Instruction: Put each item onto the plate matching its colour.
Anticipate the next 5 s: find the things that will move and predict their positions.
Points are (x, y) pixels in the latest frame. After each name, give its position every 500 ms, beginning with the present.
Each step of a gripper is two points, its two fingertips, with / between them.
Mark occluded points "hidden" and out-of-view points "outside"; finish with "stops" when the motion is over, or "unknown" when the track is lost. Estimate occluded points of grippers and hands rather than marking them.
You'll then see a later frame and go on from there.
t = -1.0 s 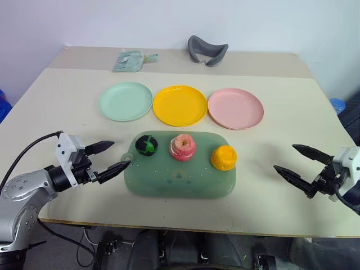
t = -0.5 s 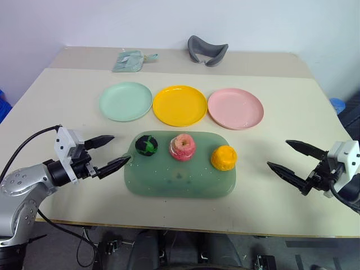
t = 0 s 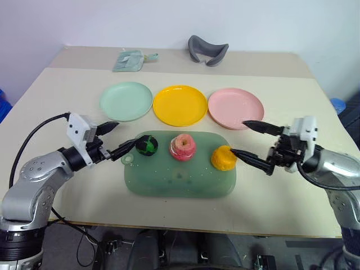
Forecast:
green and black ball: (146, 145) (146, 145) (140, 132) (119, 104) (112, 96) (115, 99) (118, 102) stops
pinkish red apple: (182, 147) (182, 147) (182, 147) (182, 147) (182, 147) (182, 147) (182, 147) (196, 123) (210, 98) (232, 82) (237, 91)
left gripper: (120, 123)/(144, 138) (137, 128)/(156, 141) (134, 121)/(149, 132) (112, 98)/(126, 104) (108, 92)/(124, 98) (122, 95)/(138, 105) (137, 118)/(148, 140) (141, 124)/(152, 147) (145, 129)/(156, 154) (152, 131)/(163, 156) (154, 138)/(161, 165)
right gripper: (242, 122)/(229, 149) (211, 127)/(208, 157) (212, 124)/(207, 155) (211, 111)/(202, 140) (206, 100)/(193, 127) (198, 114)/(187, 139) (189, 129)/(180, 154) (203, 106)/(192, 127) (217, 84)/(203, 100) (238, 70)/(223, 80) (237, 95)/(223, 109)

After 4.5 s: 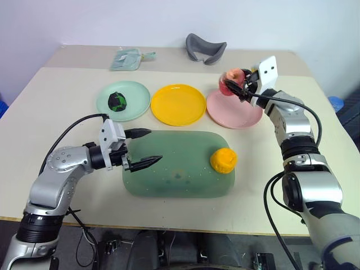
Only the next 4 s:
pinkish red apple: (232, 82) (237, 91) (241, 100) (245, 107) stops
yellow-orange fruit: (224, 160) (224, 160) (224, 160) (224, 160) (212, 140) (199, 120) (190, 108) (187, 110) (187, 111)
left gripper: (152, 131)/(163, 156) (154, 138)/(161, 165) (156, 144)/(160, 174) (158, 148)/(159, 181) (150, 133)/(159, 158) (142, 118)/(159, 135) (135, 117)/(157, 130) (136, 124)/(157, 138) (131, 132)/(150, 149)
right gripper: (238, 70)/(223, 80) (237, 95)/(223, 109) (235, 120)/(223, 138) (232, 141)/(222, 163) (218, 126)/(206, 144) (205, 111)/(190, 125) (195, 101)/(181, 112) (199, 94)/(183, 108) (246, 128)/(229, 145)

